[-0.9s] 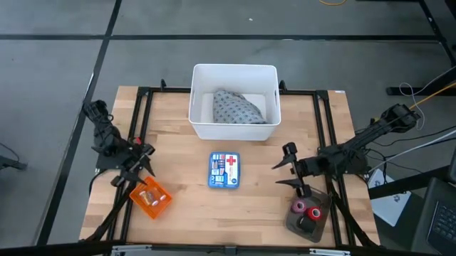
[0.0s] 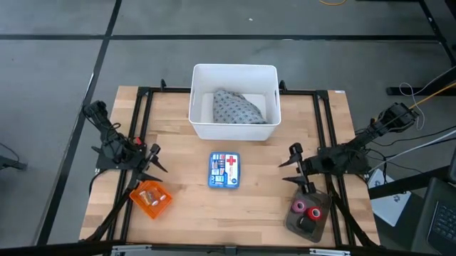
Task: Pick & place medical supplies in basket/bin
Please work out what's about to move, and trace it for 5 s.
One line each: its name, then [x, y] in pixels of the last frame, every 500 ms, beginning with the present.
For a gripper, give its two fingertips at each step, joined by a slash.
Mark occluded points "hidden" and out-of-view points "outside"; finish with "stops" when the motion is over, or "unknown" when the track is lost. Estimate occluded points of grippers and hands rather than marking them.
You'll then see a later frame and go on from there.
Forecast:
robot's left gripper: [166, 174]/[161, 182] [163, 182]/[157, 190] [160, 190]/[154, 196] [155, 195]/[148, 201] stops
robot's right gripper: [283, 178]/[280, 166] [277, 178]/[274, 168] [277, 181]/[275, 172] [291, 189]/[285, 178] [296, 182]/[291, 172] [301, 184]/[294, 174] stops

